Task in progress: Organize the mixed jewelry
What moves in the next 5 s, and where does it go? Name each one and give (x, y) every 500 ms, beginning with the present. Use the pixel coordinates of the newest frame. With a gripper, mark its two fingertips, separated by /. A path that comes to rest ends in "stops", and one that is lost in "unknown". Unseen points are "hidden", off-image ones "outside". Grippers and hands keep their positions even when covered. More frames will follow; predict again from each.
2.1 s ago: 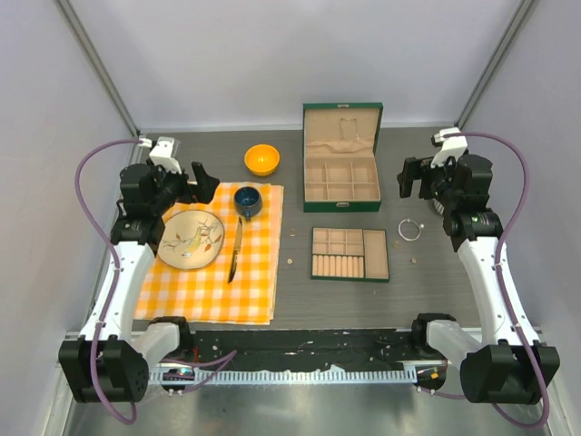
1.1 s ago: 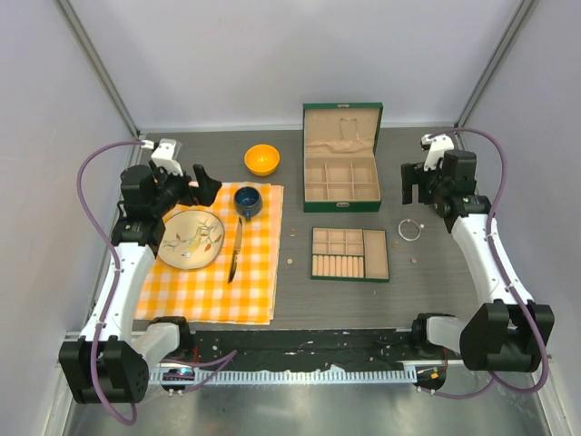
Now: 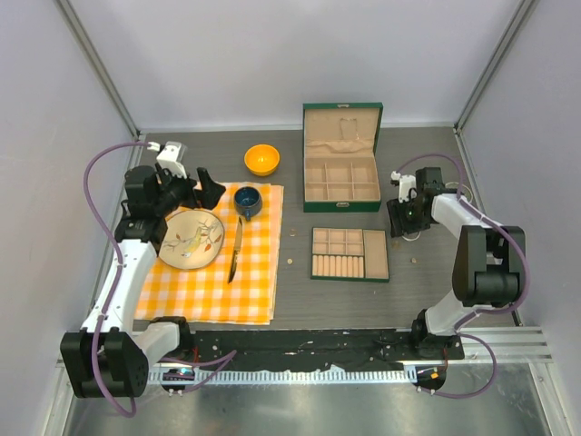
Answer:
silver bangle bracelet: (410, 230) (410, 230) (409, 224) (401, 188) (373, 166) (365, 167) stops
robot's right gripper: (393, 235)/(407, 232) (393, 232)/(403, 230) (398, 227)/(399, 226) (390, 192)/(391, 192) (361, 166)/(362, 166) (353, 173)/(355, 172) stops

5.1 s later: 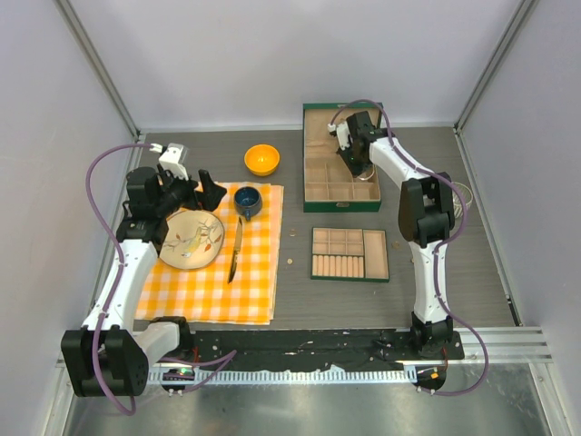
robot's right gripper: (353, 176)/(354, 175) (353, 176)/(354, 176) (353, 176)/(354, 176) (353, 176)/(354, 175) (352, 171)/(353, 170) (349, 173)/(351, 172) (352, 178)/(353, 178) (355, 176)/(356, 175) (353, 177)/(358, 174) (352, 178)/(359, 174) (357, 172)/(365, 167)

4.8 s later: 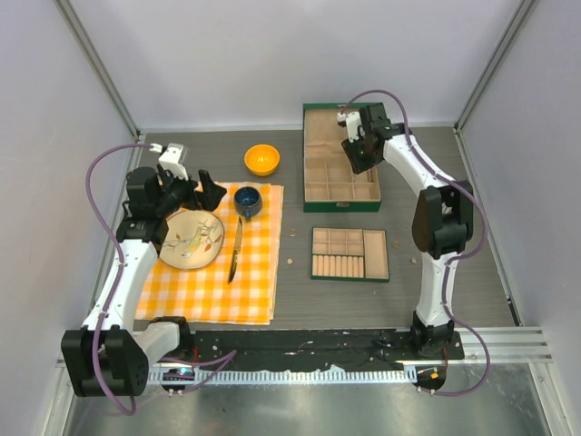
robot's right gripper: (354, 172)/(362, 168) (374, 202)/(383, 197) (411, 239)/(418, 234) (410, 255)/(416, 251) (406, 259)/(412, 255) (409, 260)/(416, 256) (412, 261)/(418, 257) (414, 260)/(417, 258) (410, 251)/(413, 249) (381, 229)/(383, 227) (349, 230)/(351, 228)

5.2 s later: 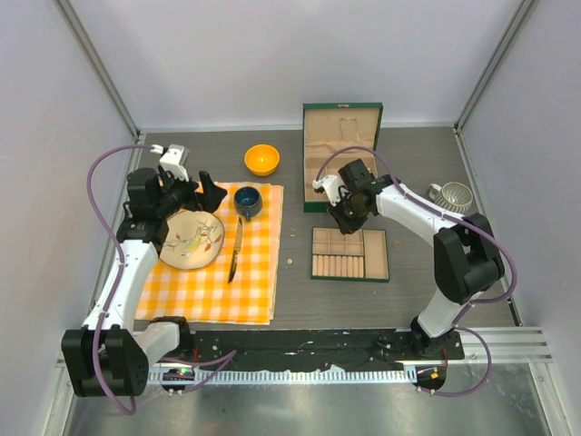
robot's left gripper: (198, 184)/(225, 190) (198, 184)/(225, 190) (198, 184)/(225, 190) (198, 185)/(225, 191) (198, 185)/(225, 191) (223, 196)/(245, 210) (267, 224)/(283, 247) (280, 247)/(292, 271) (284, 247)/(295, 269) (288, 249)/(296, 267) (288, 253)/(294, 266)
robot's right gripper: (343, 232)/(345, 230) (337, 238)/(339, 235) (335, 238)/(340, 233) (342, 223)/(347, 217) (380, 236)/(386, 231) (393, 244)/(399, 239) (396, 242)/(402, 238) stops

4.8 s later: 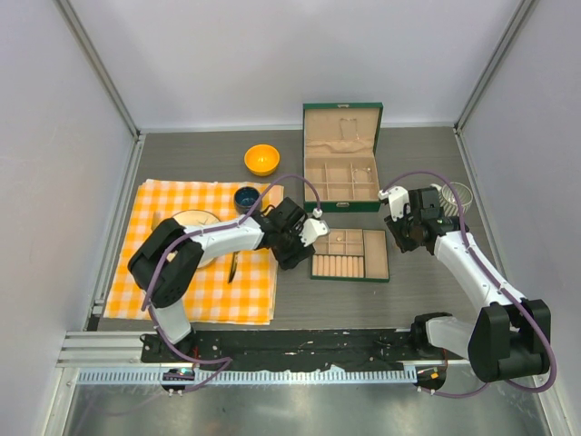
robot's left gripper: (288, 252)/(295, 267) (289, 255)/(294, 266) (293, 260)/(293, 261) (317, 235)/(317, 236) (332, 231)/(333, 233) (338, 235)/(339, 237) (339, 236)/(340, 238) (337, 234)/(340, 240) (332, 232)/(335, 240) (324, 223)/(329, 232) (317, 226)/(322, 236)
robot's right gripper: (398, 243)/(405, 239) (398, 244)/(405, 240) (399, 244)/(405, 240) (400, 243)/(406, 240) (402, 243)/(408, 239) (409, 241)/(416, 238) (412, 241)/(419, 238) (412, 241)/(419, 238) (411, 241)/(418, 238) (400, 245)/(406, 242) (394, 243)/(400, 240)

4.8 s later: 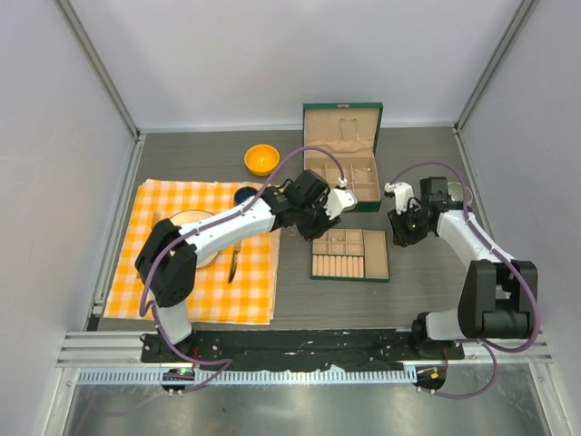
robot's left gripper: (317, 226)/(322, 236) (314, 227)/(319, 238) (313, 228)/(318, 239) (311, 228)/(316, 239) (309, 229)/(314, 240) (307, 226)/(312, 237) (310, 220)/(316, 229) (325, 198)/(333, 213) (324, 200)/(329, 224) (322, 204)/(324, 233) (328, 202)/(330, 228)
robot's right gripper: (395, 242)/(401, 239) (393, 245)/(399, 242) (392, 246)/(398, 242) (391, 247)/(397, 243) (390, 247)/(395, 244) (394, 245)/(394, 245) (390, 205)/(390, 205) (355, 200)/(355, 200) (330, 212)/(330, 212) (329, 215)/(329, 214) (328, 217)/(328, 217)

